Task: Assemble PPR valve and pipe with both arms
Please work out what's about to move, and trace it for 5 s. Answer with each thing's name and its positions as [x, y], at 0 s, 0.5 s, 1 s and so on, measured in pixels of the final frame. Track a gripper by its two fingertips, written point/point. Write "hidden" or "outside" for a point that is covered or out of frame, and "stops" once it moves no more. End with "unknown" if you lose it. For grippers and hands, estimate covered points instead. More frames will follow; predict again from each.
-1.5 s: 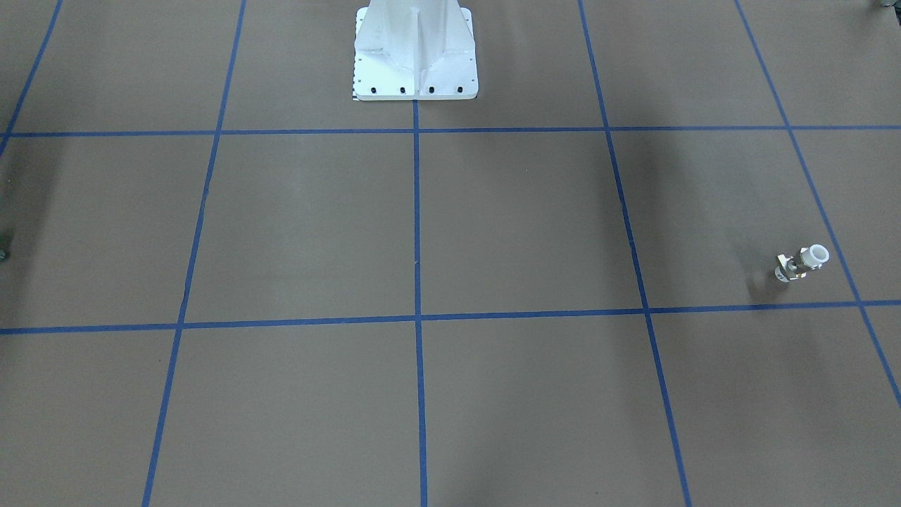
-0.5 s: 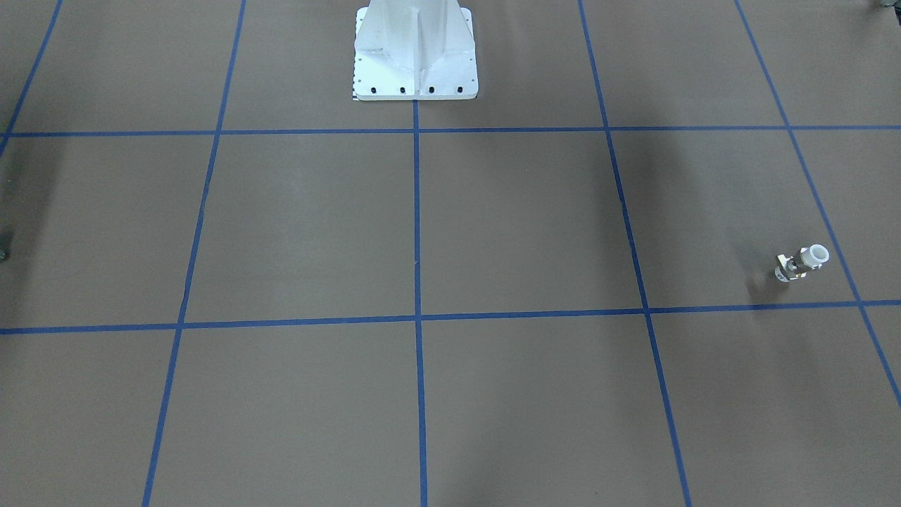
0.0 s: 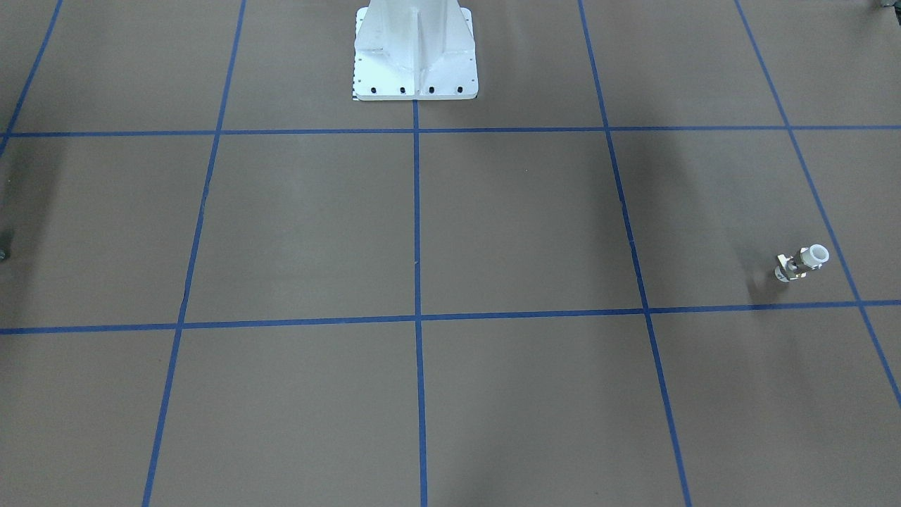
robot's left gripper: outside outside outside outside/[883, 204] [892, 223]/[837, 218] [874, 250]/[821, 247] [853, 260]/[802, 257] [845, 261]/[795, 257] [844, 263]/[795, 259] [835, 264]/[797, 261] [823, 263]/[799, 260]

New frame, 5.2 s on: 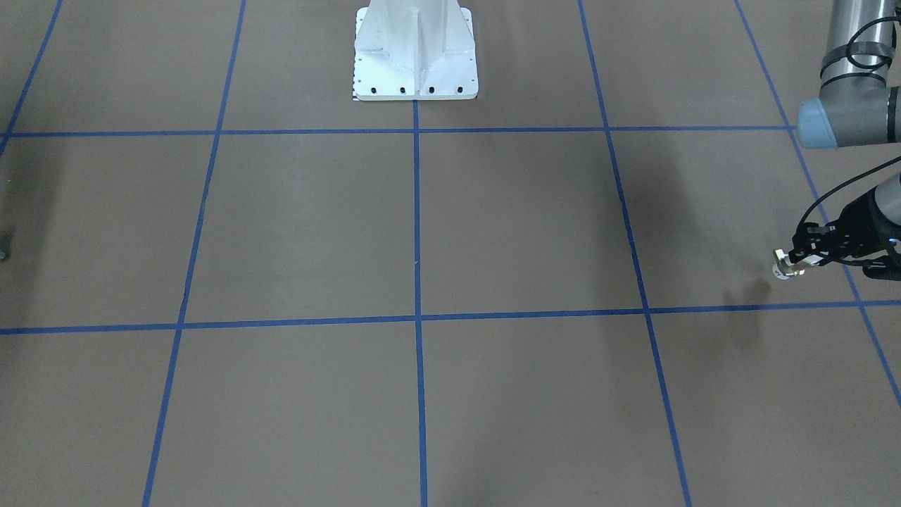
white PPR valve: [797, 259] [692, 252] [590, 246] [524, 252] [458, 258] [415, 262] stops
robot's left gripper: [818, 258]/[793, 256] [736, 247]/[707, 248] [541, 244]/[513, 249] [453, 264]/[426, 268] [437, 261]/[412, 264] [433, 261]/[409, 263] [434, 264]/[410, 265] [434, 264]/[409, 266] [443, 259]/[393, 261] [455, 251]/[401, 252] [554, 218]/[494, 217]

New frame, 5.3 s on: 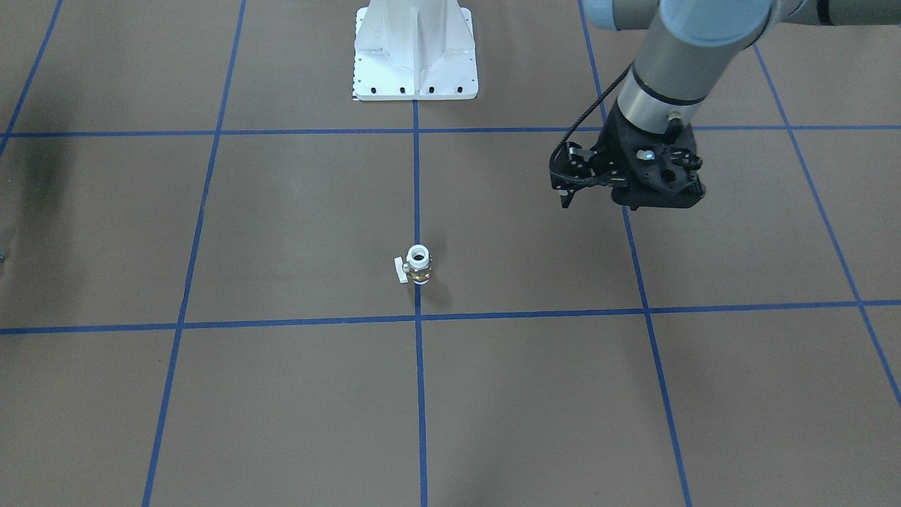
short metal pipe fitting: [1, 254] [1, 254] [1, 254] [1, 254] [1, 254] [1, 254] [1, 254] hidden hidden hidden [165, 277]
robot's left gripper: [631, 205]/[569, 202] [668, 201]/[605, 195] [669, 201]/[606, 195] [668, 201]/[605, 195] [667, 200]/[604, 195] [666, 200]/[603, 194] [666, 200]/[603, 194] [665, 198]/[603, 192] [666, 198]/[604, 192] [705, 199]/[642, 190] [767, 202]/[703, 191]
robot's right gripper: outside outside [7, 224]/outside [21, 237]/outside [23, 240]/outside [22, 241]/outside [18, 243]/outside [14, 244]/outside [3, 247]/outside [17, 280]/outside [225, 269]/[206, 269]

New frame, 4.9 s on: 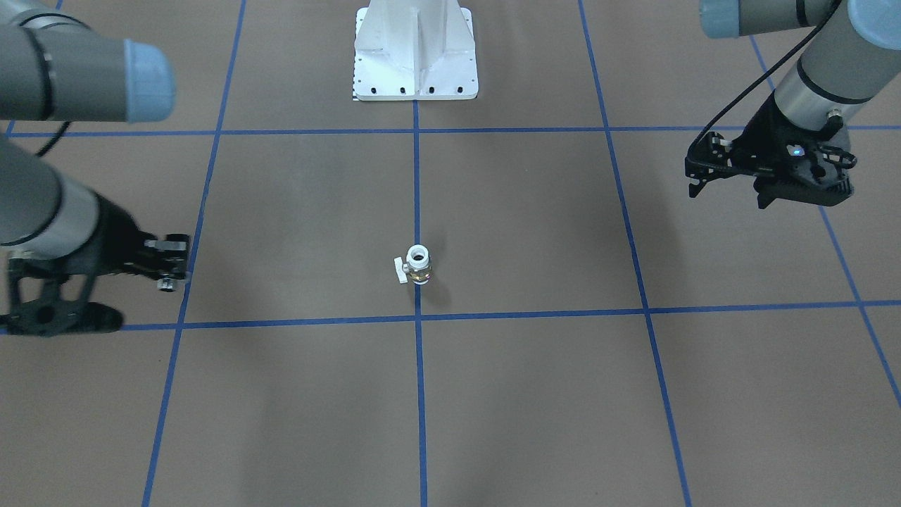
robot's right gripper: [184, 273]/[164, 274] [369, 249]/[351, 248] [425, 246]/[409, 243] stops

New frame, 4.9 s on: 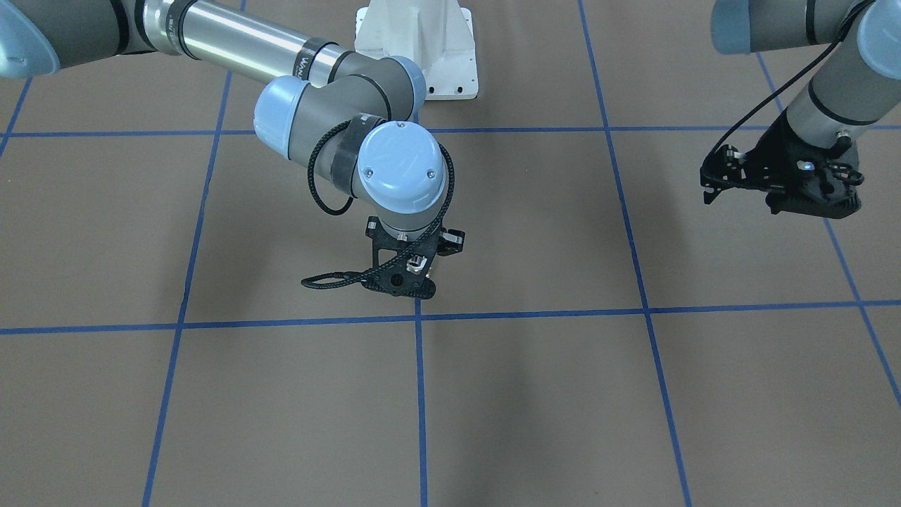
robot's left gripper: [773, 208]/[711, 198] [773, 208]/[711, 199] [773, 209]/[711, 199] [773, 209]/[711, 199] [773, 209]/[711, 200] [773, 209]/[710, 200] [777, 210]/[714, 199] [856, 208]/[789, 195] outside outside outside
robot's right gripper: [428, 251]/[412, 249] [427, 250]/[411, 247] [427, 249]/[412, 247] [428, 249]/[413, 247] [432, 250]/[412, 247] [448, 252]/[395, 243] [429, 253]/[372, 244] [205, 276]/[140, 279] outside outside outside

